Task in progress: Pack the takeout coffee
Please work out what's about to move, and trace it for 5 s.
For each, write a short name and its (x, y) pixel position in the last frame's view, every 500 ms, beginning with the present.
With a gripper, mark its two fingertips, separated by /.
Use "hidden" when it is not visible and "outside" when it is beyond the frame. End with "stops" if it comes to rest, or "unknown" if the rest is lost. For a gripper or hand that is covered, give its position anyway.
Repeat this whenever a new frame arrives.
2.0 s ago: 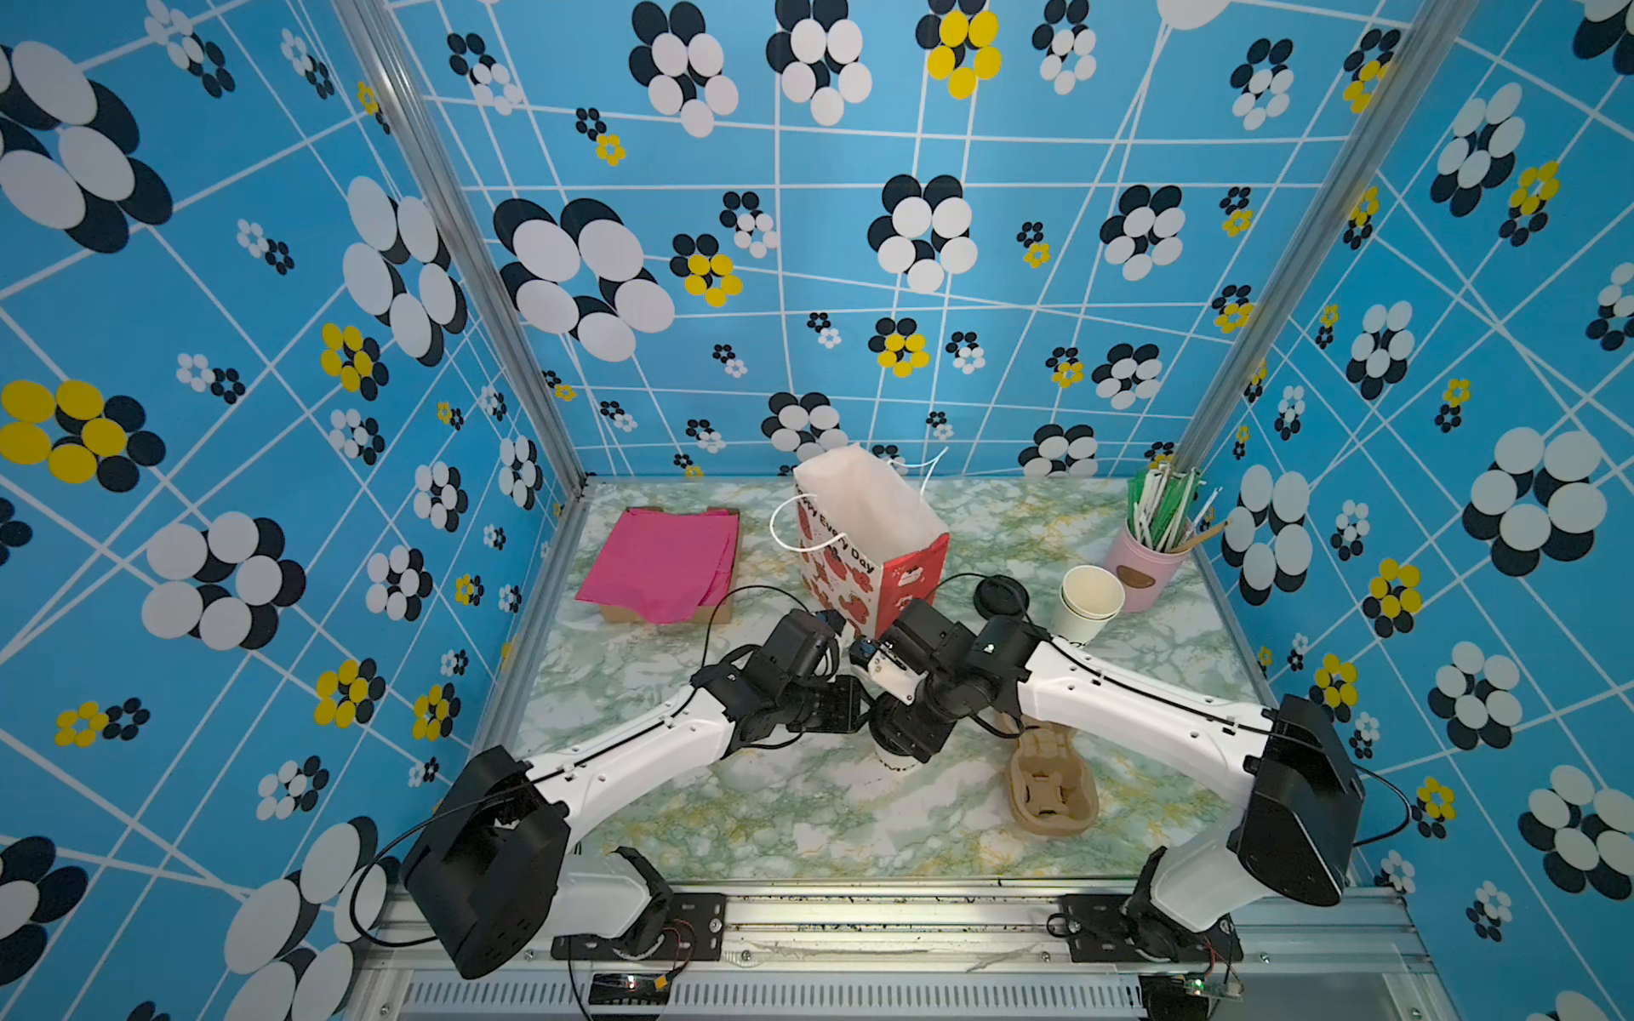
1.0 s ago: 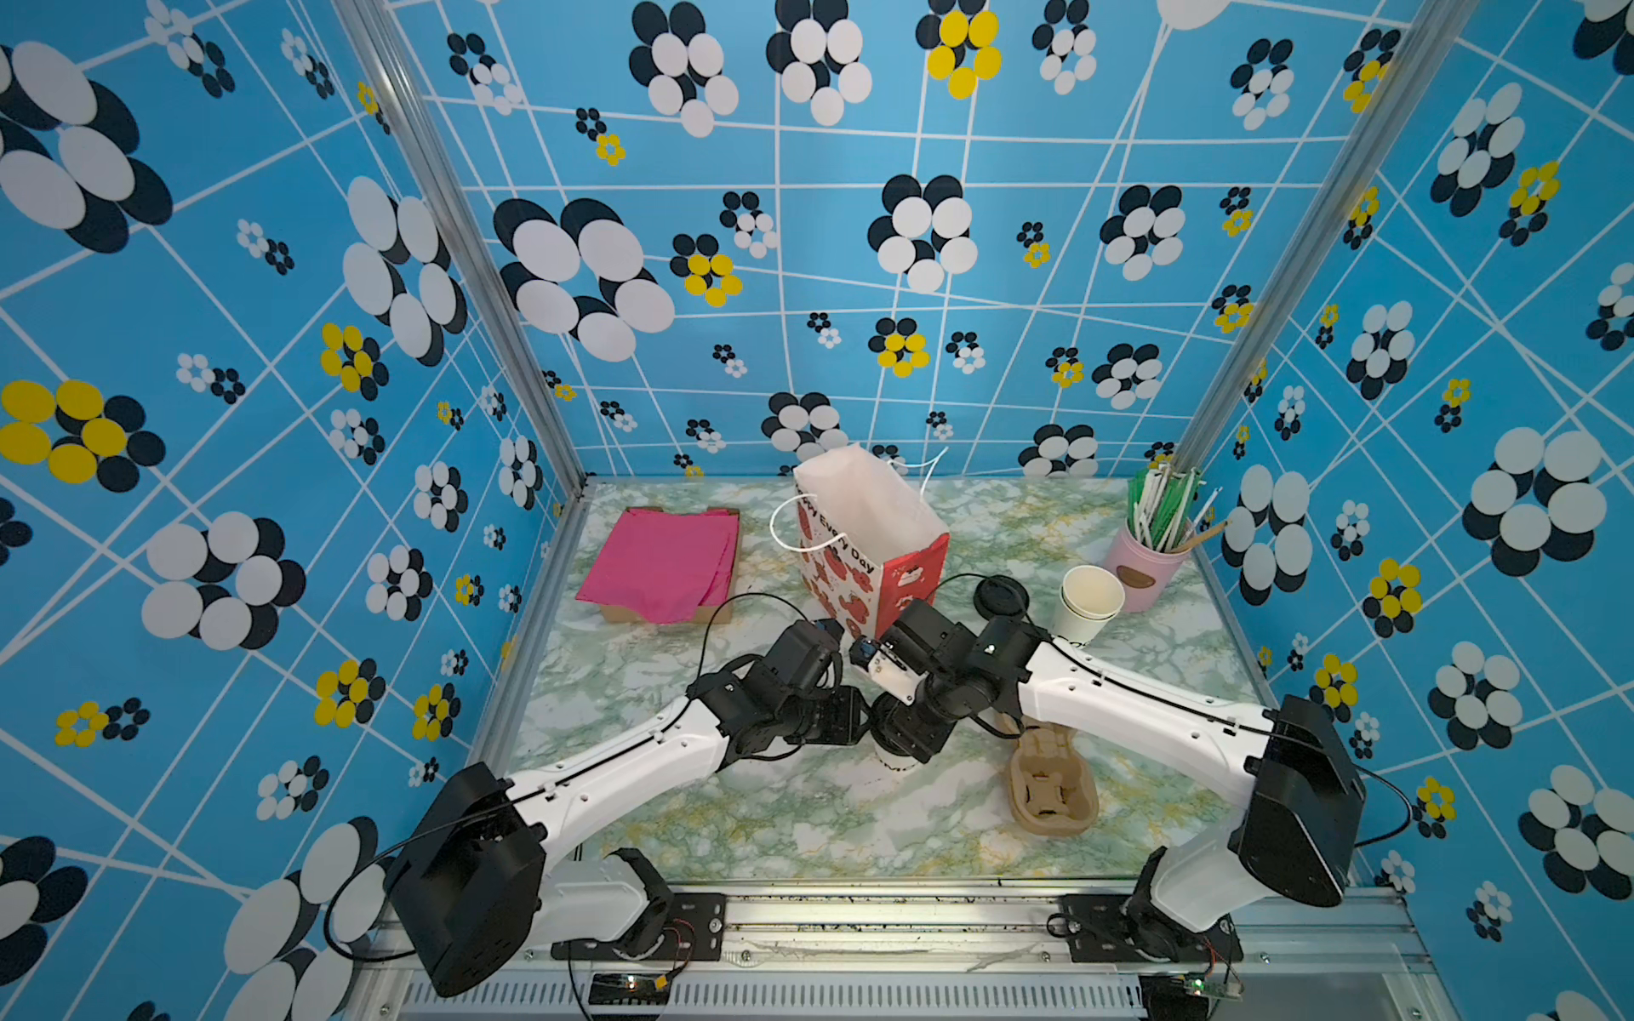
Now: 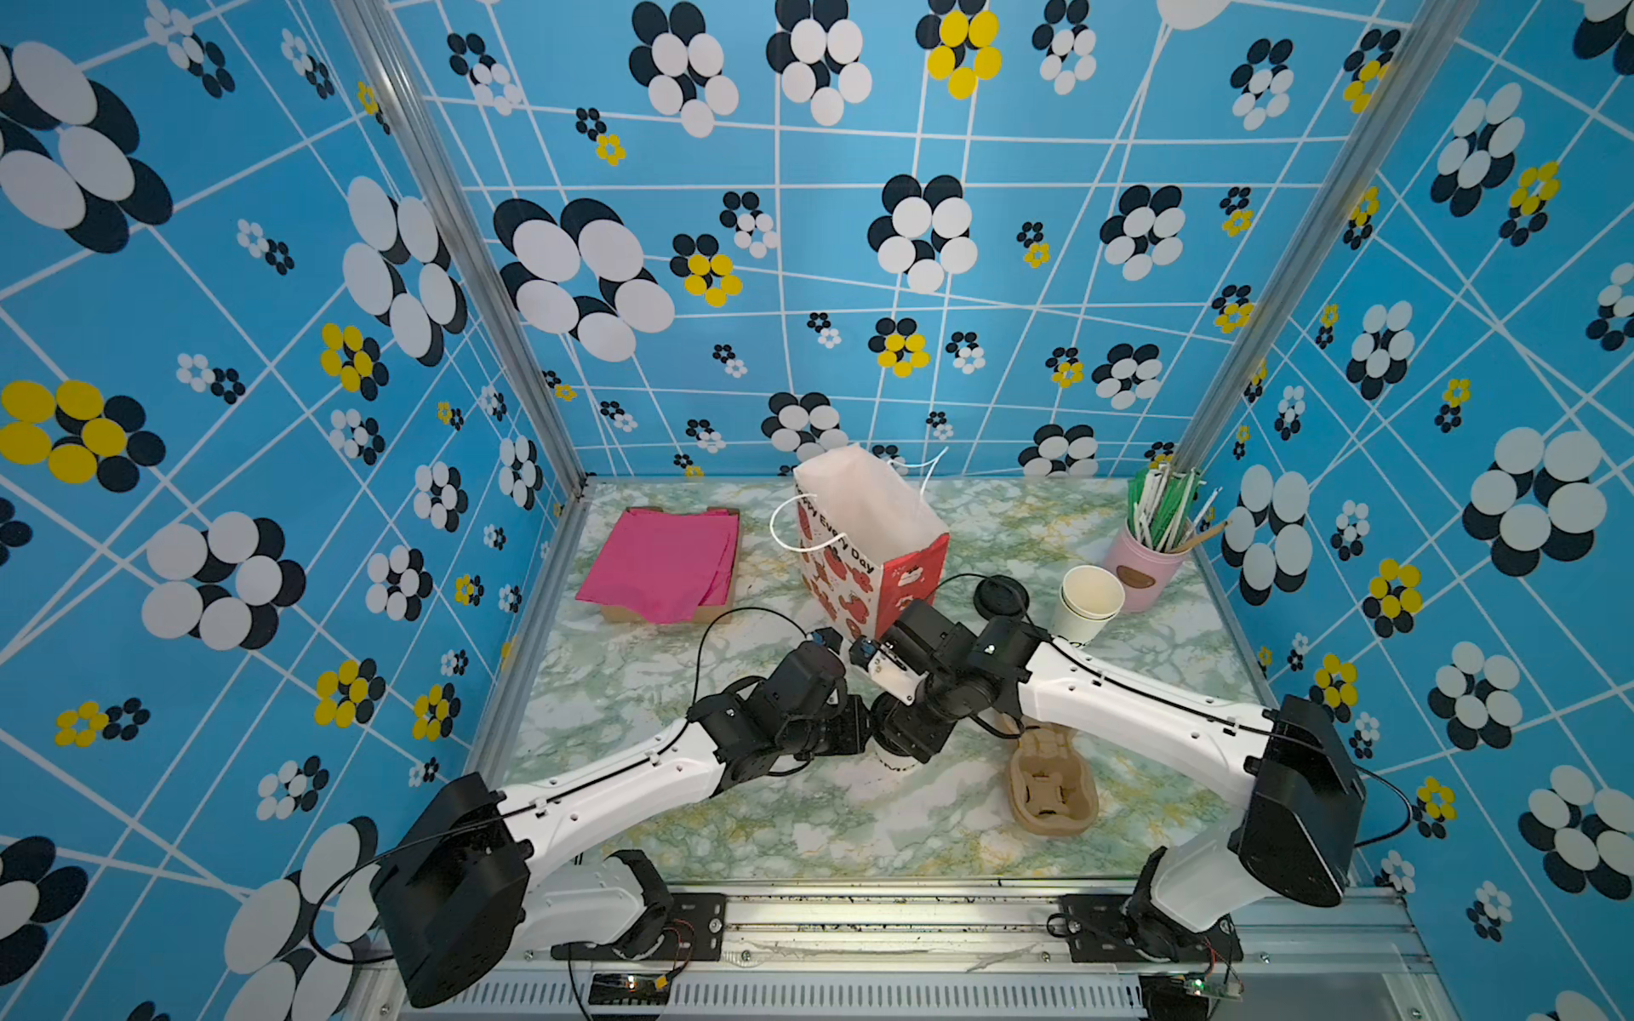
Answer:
robot's left gripper: (867, 728)/(878, 727) (846, 706)/(861, 704) (825, 704)/(838, 703) (826, 701)/(837, 699) (845, 712)/(854, 711) (857, 709)/(865, 708) (860, 709)/(868, 707) stops

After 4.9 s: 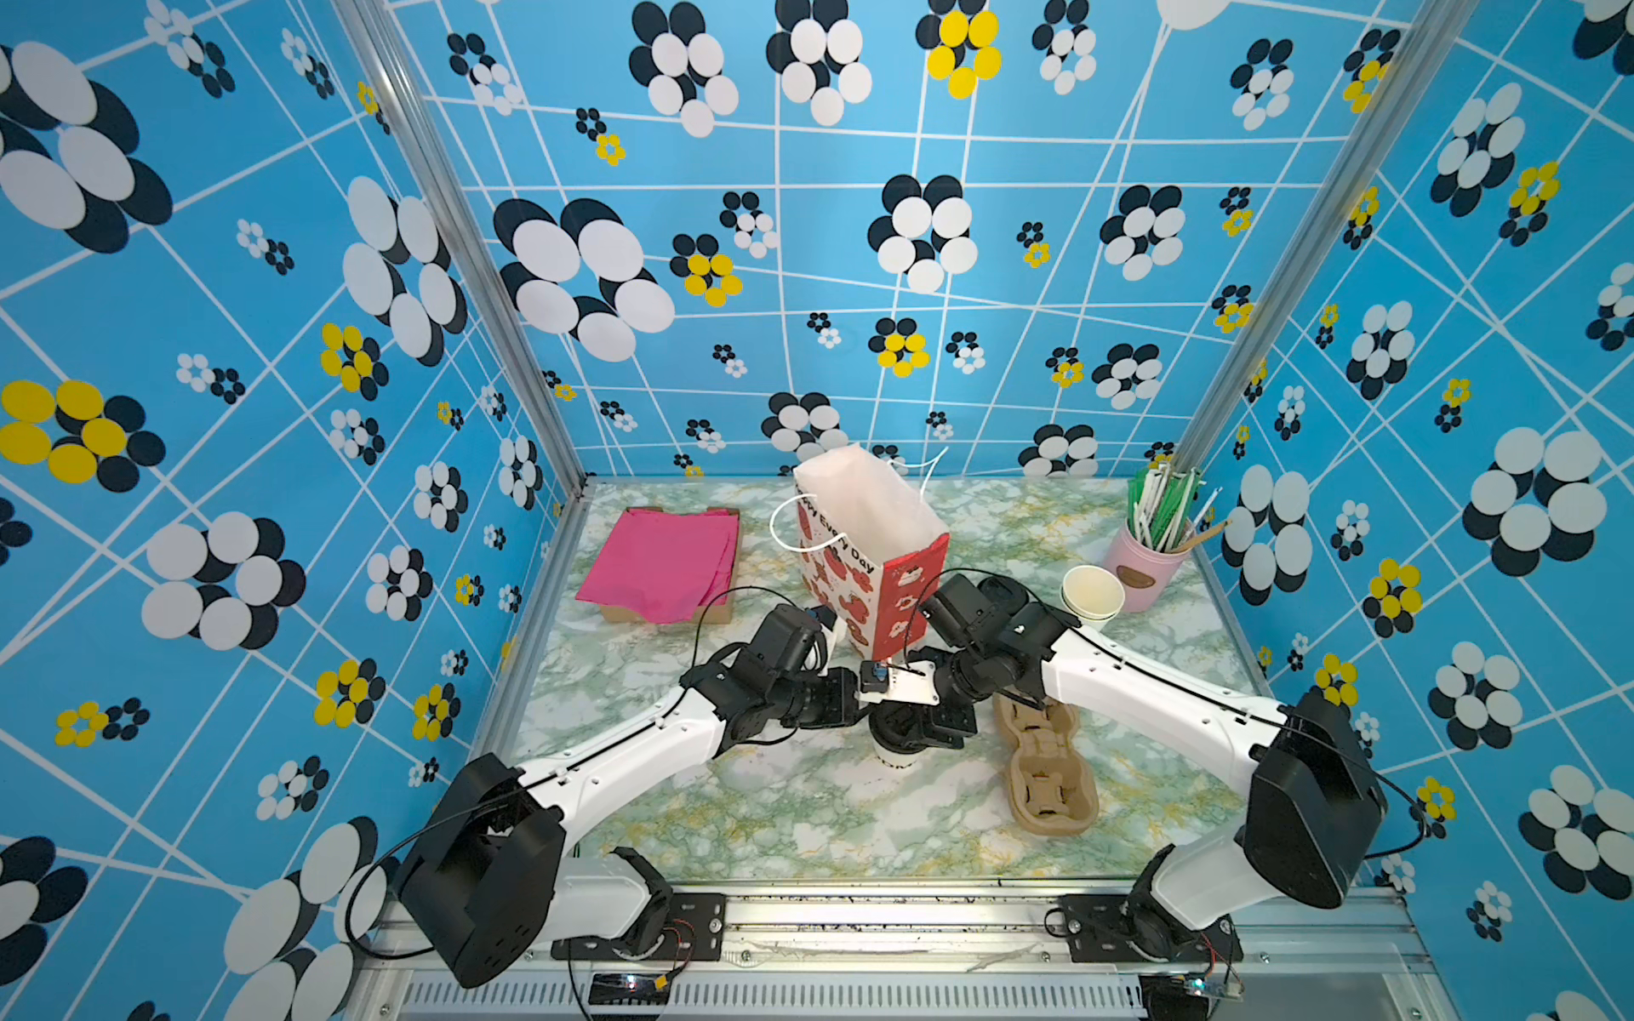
robot's left gripper: (862, 707)/(880, 705) (870, 704)/(888, 701) (866, 711)/(885, 708) (865, 708)/(884, 706) (868, 704)/(888, 703) (870, 703)/(889, 703) (875, 702)/(894, 703) (883, 705)/(902, 707) (878, 708)/(901, 710) (874, 680)/(915, 685) (803, 646)/(860, 652)
robot's right gripper: (908, 748)/(903, 697) (906, 748)/(901, 697) (906, 748)/(902, 696) (906, 747)/(902, 693) (904, 744)/(903, 687) (904, 744)/(905, 682) (905, 744)/(911, 677) (895, 733)/(902, 663) (901, 747)/(907, 677) (903, 745)/(911, 674) (916, 722)/(942, 656)

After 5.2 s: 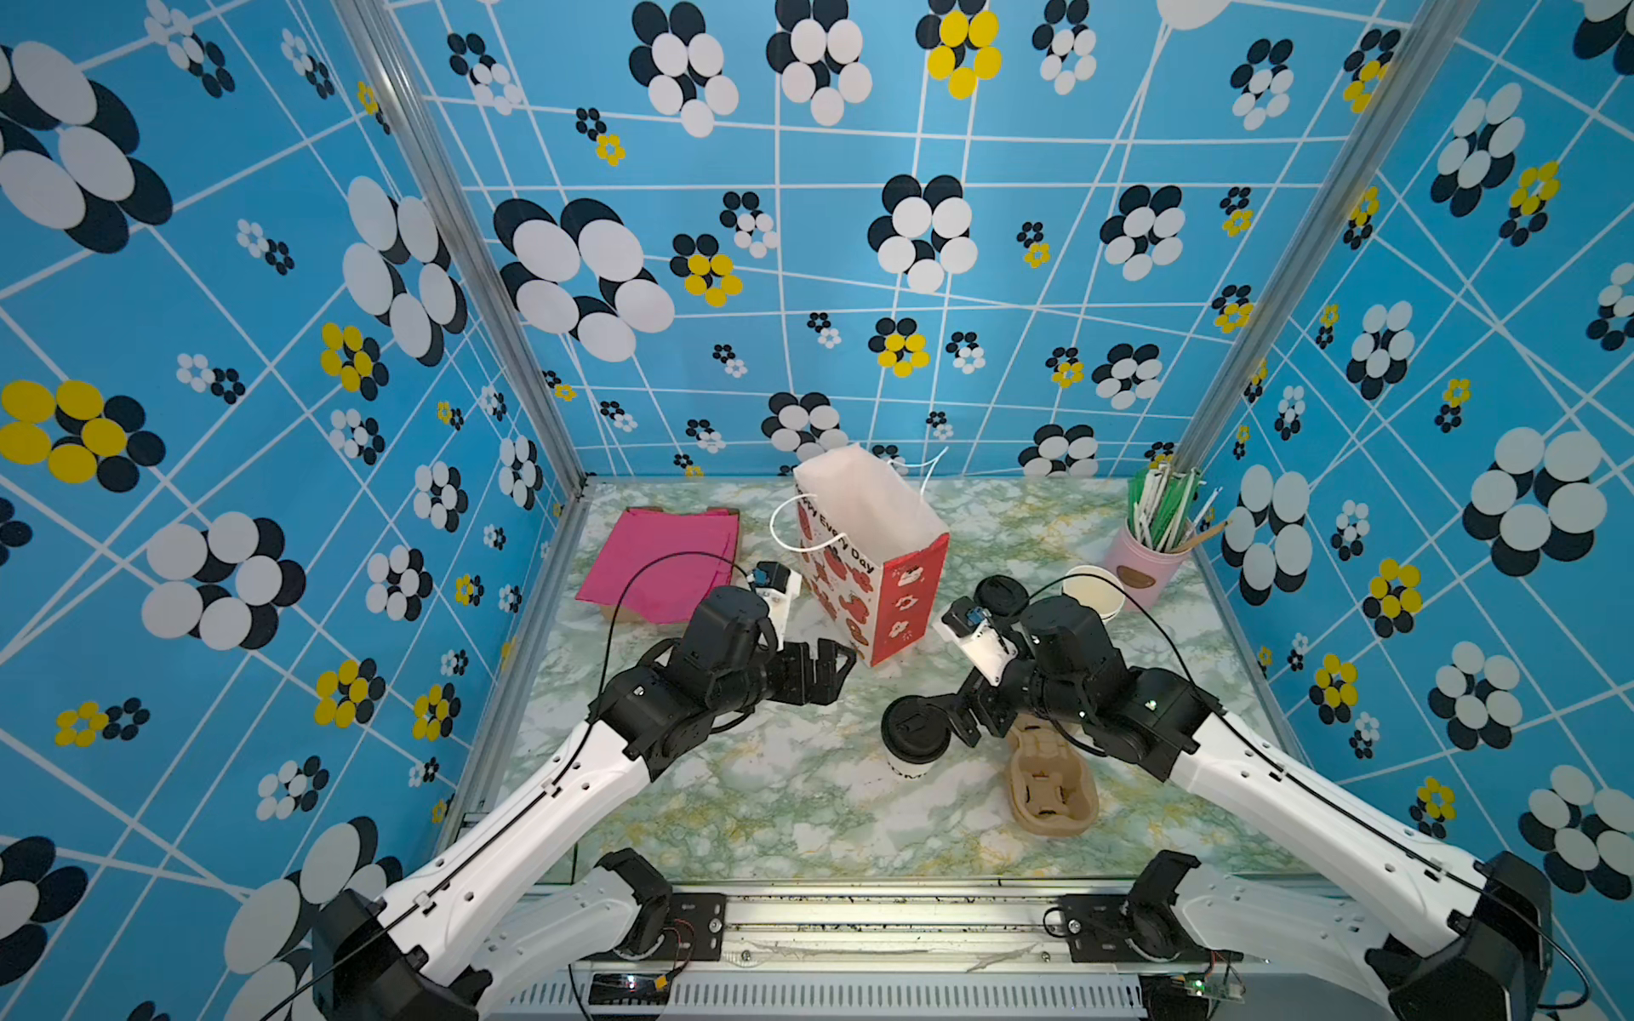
white coffee cup with black lid: (917, 735) (917, 735) (917, 735) (915, 735) (913, 735) (919, 724) (937, 671) (956, 648) stops
robot's right gripper: (922, 702)/(960, 647) (905, 694)/(953, 660) (900, 732)/(951, 699) (892, 737)/(941, 705) (890, 740)/(935, 711) (897, 728)/(937, 704) (917, 665)/(958, 650) (943, 635)/(984, 625) (940, 635)/(986, 624) (934, 634)/(989, 620) (958, 592)/(1014, 574)

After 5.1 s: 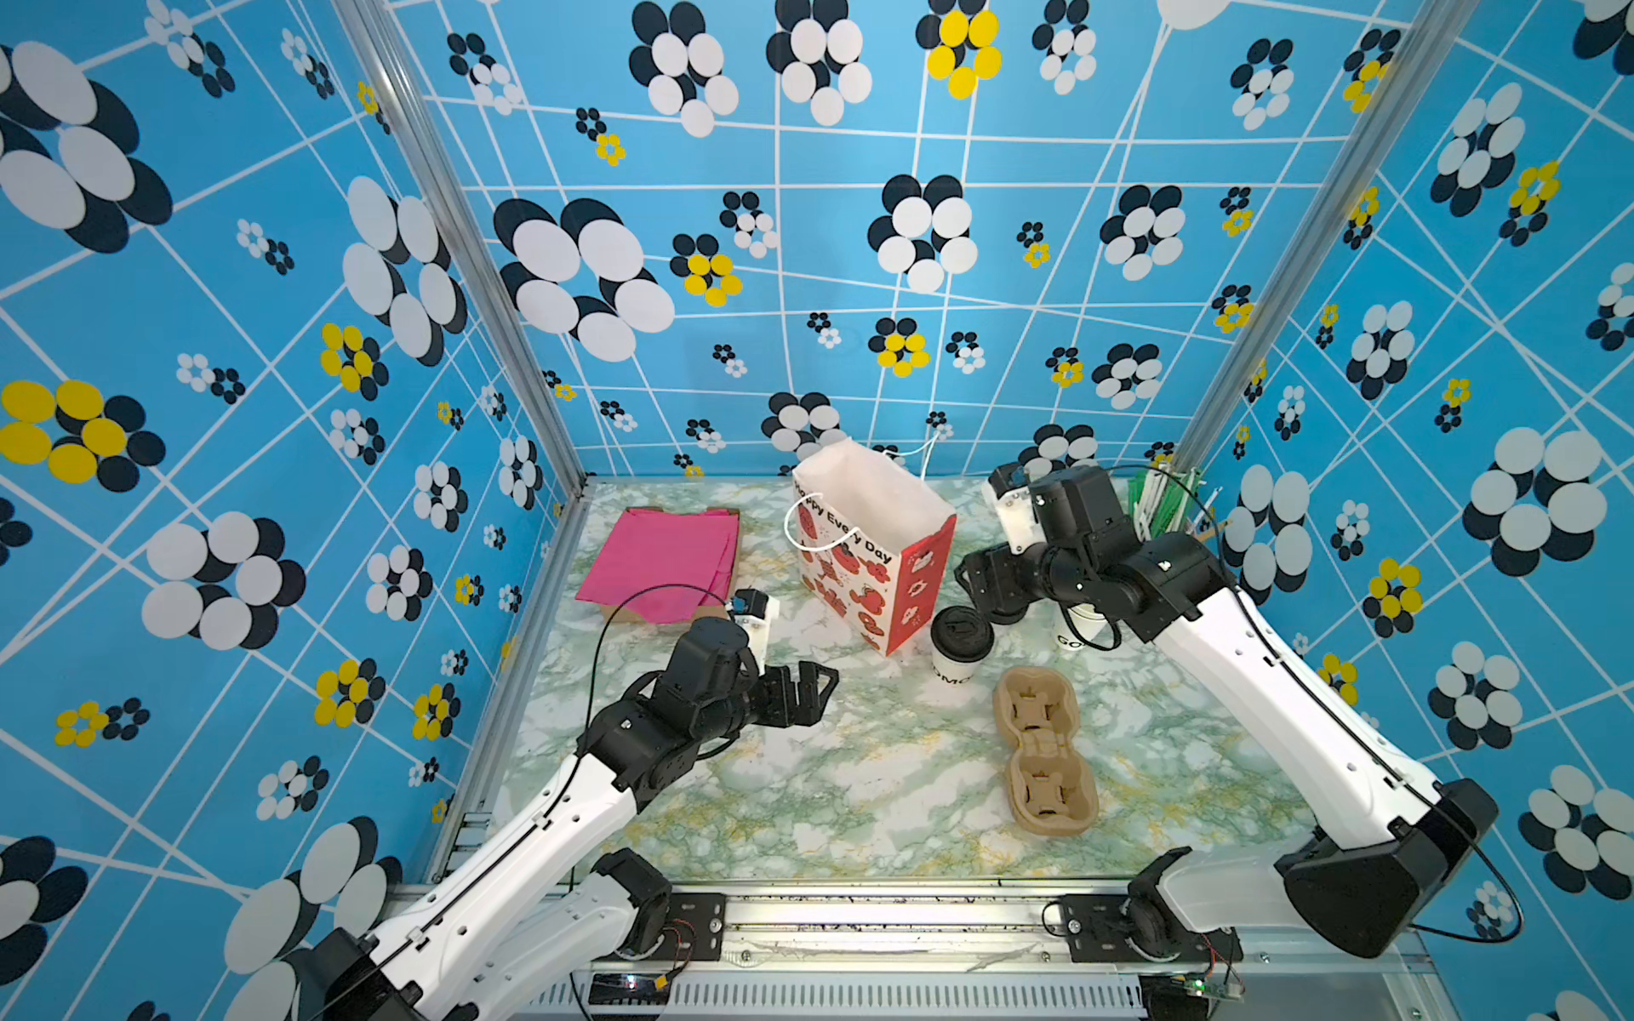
red and white paper bag: (873, 544) (873, 544) (871, 547) (857, 563) (845, 591) (852, 644) (848, 666) stops
robot's left gripper: (778, 673)/(836, 677) (771, 674)/(829, 676) (767, 678)/(825, 680) (763, 681)/(821, 683) (754, 678)/(813, 678) (699, 652)/(762, 652) (690, 634)/(759, 635) (694, 613)/(763, 615) (730, 600)/(793, 603) (746, 607)/(805, 608) (746, 615)/(803, 615)
robot's right gripper: (957, 575)/(1012, 556) (867, 545)/(910, 520) (857, 548)/(877, 535) (844, 552)/(845, 551) (830, 592)/(831, 591) (839, 647)/(841, 645) (828, 663)/(842, 653) (831, 672)/(868, 641) (954, 662)/(1002, 643) (1019, 725)/(1067, 722) (1029, 740)/(1064, 741)

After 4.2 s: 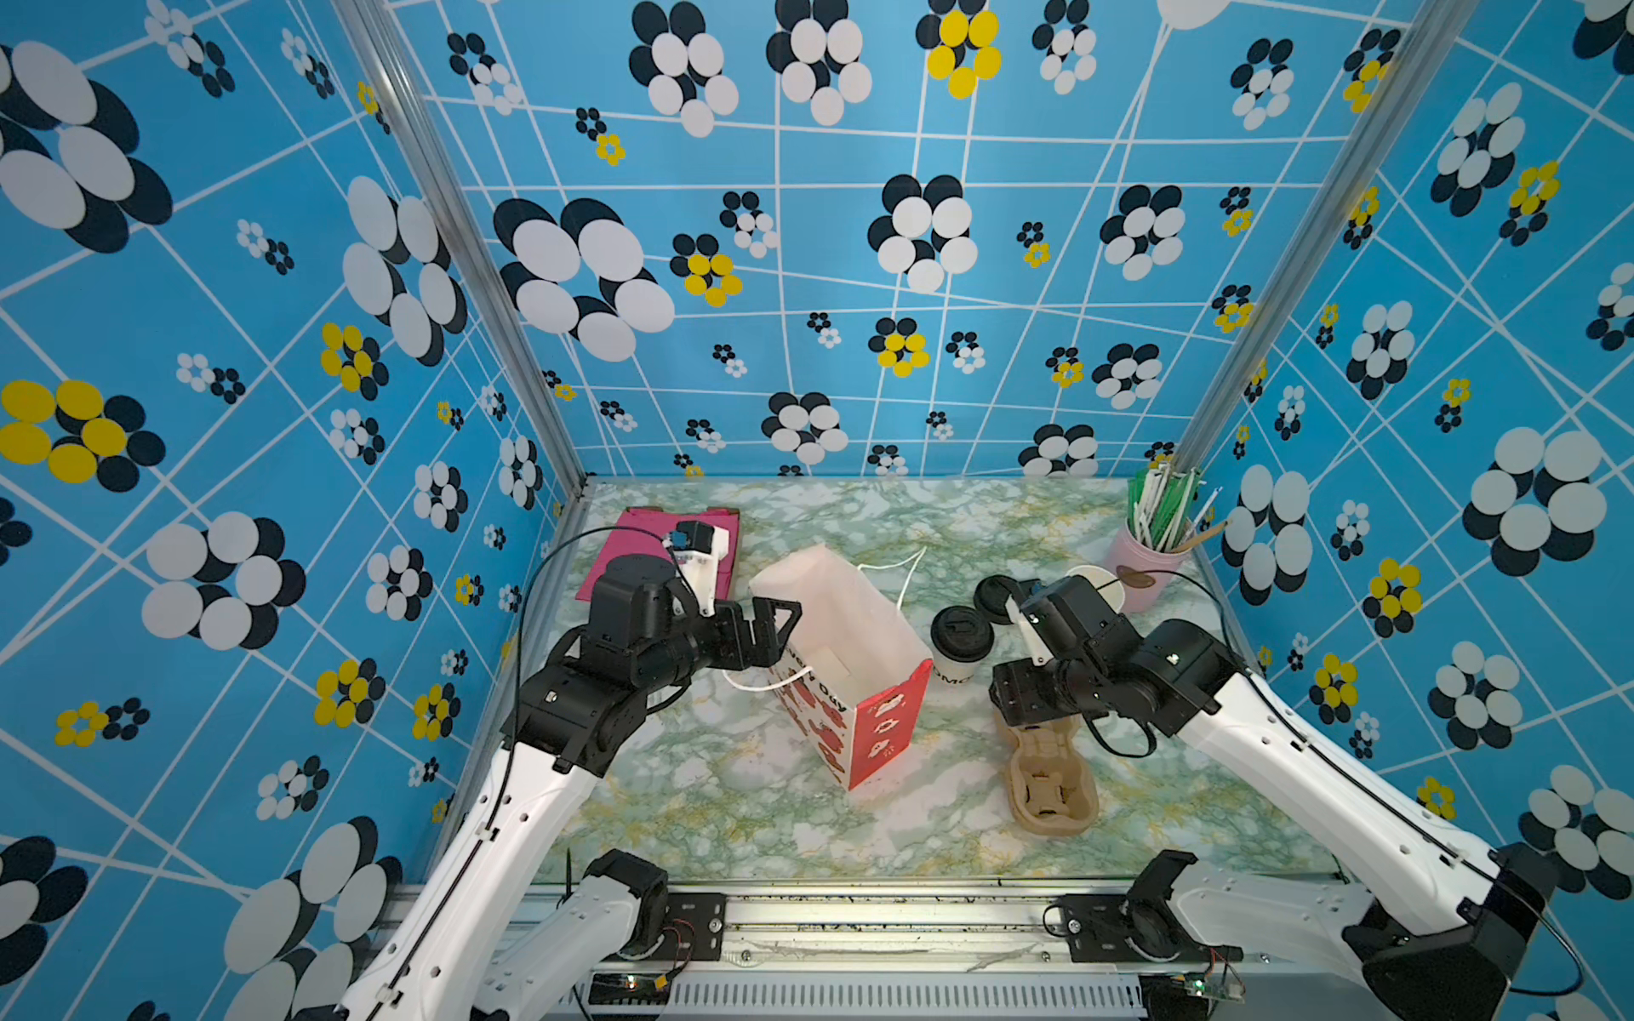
brown cardboard cup carrier: (1044, 748) (1044, 748) (1044, 748) (1044, 746) (1046, 723) (997, 671) (935, 612) (873, 554) (833, 574) (838, 596) (843, 611)
robot's left gripper: (738, 607)/(799, 609) (748, 612)/(805, 613) (745, 616)/(802, 616) (744, 621)/(801, 620) (744, 621)/(801, 620) (744, 624)/(801, 623) (743, 626)/(799, 624) (738, 625)/(795, 624) (715, 615)/(773, 609) (733, 572)/(774, 570) (753, 574)/(778, 574)
robot's right gripper: (992, 694)/(1043, 683) (1027, 733)/(1069, 734) (1029, 741)/(1060, 742) (1036, 742)/(1051, 742) (1038, 719)/(1052, 719) (1032, 641)/(1045, 640) (983, 565)/(994, 562) (864, 555)/(875, 549) (822, 576)/(834, 568) (828, 598)/(840, 590) (834, 611)/(845, 603)

